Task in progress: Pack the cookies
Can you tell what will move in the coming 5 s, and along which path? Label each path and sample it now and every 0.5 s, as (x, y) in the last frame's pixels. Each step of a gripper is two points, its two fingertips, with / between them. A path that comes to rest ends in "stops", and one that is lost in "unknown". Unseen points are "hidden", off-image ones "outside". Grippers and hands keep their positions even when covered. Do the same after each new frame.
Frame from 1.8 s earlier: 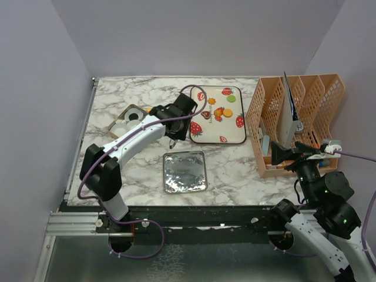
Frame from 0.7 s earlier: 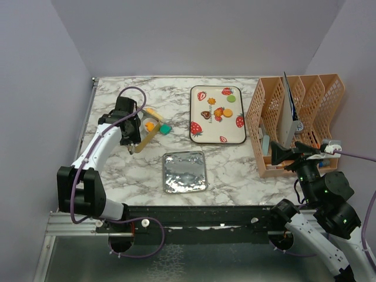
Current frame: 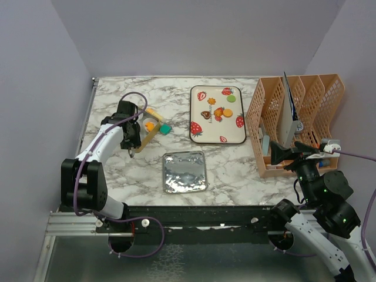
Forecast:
metal tongs with black tips: (133, 139) (133, 139) (132, 135) (156, 123) (187, 121) (216, 116) (220, 118) (220, 119) (219, 120) (216, 121) (205, 121)
round orange cookie: (227, 113) (227, 113) (227, 113) (227, 113) (227, 113) (227, 113) hidden hidden hidden hidden (216, 110)
robot's left gripper: (131, 148)/(137, 147) (129, 147)/(139, 145) (129, 143)/(139, 141) (151, 131)/(160, 130) (189, 129)/(196, 130) (213, 122)/(219, 124) (215, 124)/(222, 126) (213, 124)/(220, 127) (213, 126)/(219, 129) (210, 128)/(216, 130) (202, 128)/(208, 131)

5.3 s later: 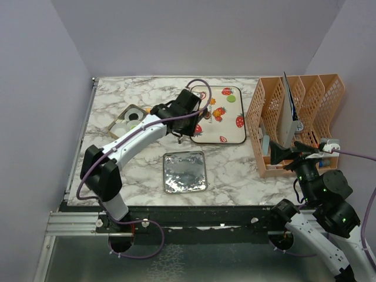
metal tongs with black tips: (192, 125) (152, 126) (125, 130) (119, 134) (119, 136) (119, 136) (118, 135) (118, 133) (123, 122) (163, 119) (192, 119)
round orange cookie: (203, 112) hidden hidden hidden hidden hidden hidden hidden hidden hidden (119, 132)
robot's left gripper: (186, 131)/(193, 133) (151, 132)/(158, 132) (128, 141)/(134, 138) (123, 144)/(129, 140) (121, 147)/(127, 143) (121, 146)/(127, 143) (121, 146)/(128, 142) (120, 144)/(128, 140) (126, 130)/(133, 128) (167, 127)/(173, 127) (188, 126)/(195, 128)

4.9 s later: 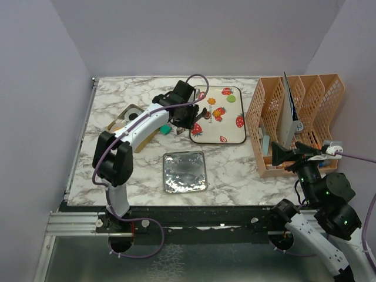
metal tongs with black tips: (190, 120) (197, 118) (197, 118) (198, 119) (196, 120) (194, 119) (198, 116) (199, 116) (197, 120) (190, 125) (177, 131)
robot's left gripper: (185, 127)/(193, 128) (191, 124)/(200, 127) (188, 124)/(197, 127) (191, 126)/(198, 129) (189, 129)/(194, 131) (189, 124)/(195, 126) (192, 123)/(200, 125) (193, 124)/(199, 126) (190, 129)/(195, 130) (185, 132)/(190, 134) (171, 138)/(177, 139)

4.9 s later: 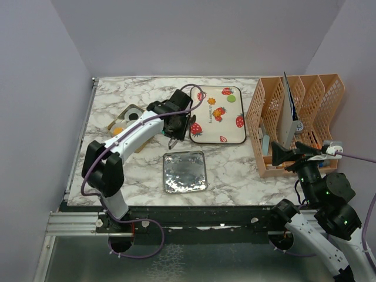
metal tongs with black tips: (182, 130) (155, 133) (138, 140) (136, 147) (136, 149) (136, 148) (138, 141) (168, 138) (206, 146) (218, 151) (219, 153)
robot's left gripper: (176, 138)/(182, 140) (150, 142)/(157, 142) (135, 148)/(141, 147) (133, 157)/(139, 155) (134, 159)/(140, 157) (131, 159)/(142, 157) (134, 150)/(142, 148) (168, 144)/(174, 143) (203, 156)/(211, 157) (209, 158)/(220, 159) (209, 159)/(225, 159)

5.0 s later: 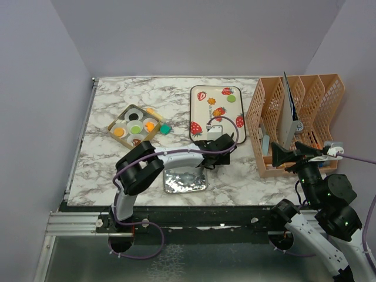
gold bear-print lid with silver underside: (185, 172) (185, 172) (185, 172) (185, 172) (186, 170) (185, 169) (184, 168) (184, 167) (185, 166) (182, 163) (178, 160)
robot's left gripper: (209, 159)/(225, 159) (191, 153)/(208, 151) (157, 160)/(173, 155) (158, 171)/(168, 168) (164, 174)/(164, 174) (164, 172)/(164, 172) (163, 167)/(163, 167) (163, 166)/(163, 166) (165, 165)/(165, 165) (159, 151)/(165, 150) (130, 127)/(150, 122)
robot's right gripper: (273, 141)/(295, 141) (256, 142)/(278, 138) (224, 149)/(241, 141) (212, 153)/(228, 144) (202, 163)/(215, 151) (189, 188)/(195, 169) (186, 192)/(189, 174) (181, 192)/(184, 176) (181, 180)/(183, 174) (180, 172)/(180, 171) (178, 172)/(179, 171)

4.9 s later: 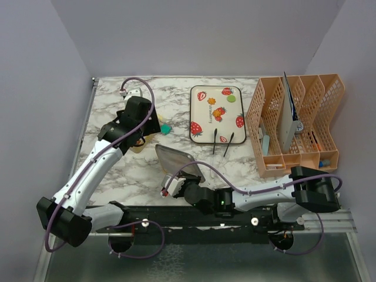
brown heart-shaped cookie: (136, 142) (136, 142) hidden hidden (164, 156) (169, 157) (170, 157) hidden hidden hidden hidden
gold cookie tin with paper cups: (135, 128) (135, 128) (135, 129) (137, 130) (151, 143) (158, 147) stops
gold bear-print lid with silver underside: (179, 163) (178, 147) (192, 139) (194, 140) (198, 140) (207, 138) (194, 130) (180, 132) (167, 137) (154, 143) (156, 143)
small teal block: (166, 129) (166, 129) (166, 129) (166, 129) (177, 131) (181, 131) hidden hidden hidden hidden hidden
robot's left gripper: (136, 129)/(155, 125) (129, 130)/(147, 126) (136, 142)/(153, 140) (142, 145)/(158, 142) (168, 154)/(183, 153) (173, 146)/(189, 143) (133, 136)/(151, 129) (117, 145)/(135, 135) (118, 146)/(136, 136) (126, 149)/(141, 140) (133, 152)/(146, 144)
robot's right gripper: (178, 172)/(179, 171) (185, 159)/(186, 158) (196, 153)/(197, 152) (198, 154)/(199, 153) (200, 154)/(201, 153) (211, 148)/(212, 148) (197, 134)/(198, 134) (172, 134)/(173, 133) (158, 136)/(159, 136) (160, 138)/(161, 139) (164, 137)/(165, 138)

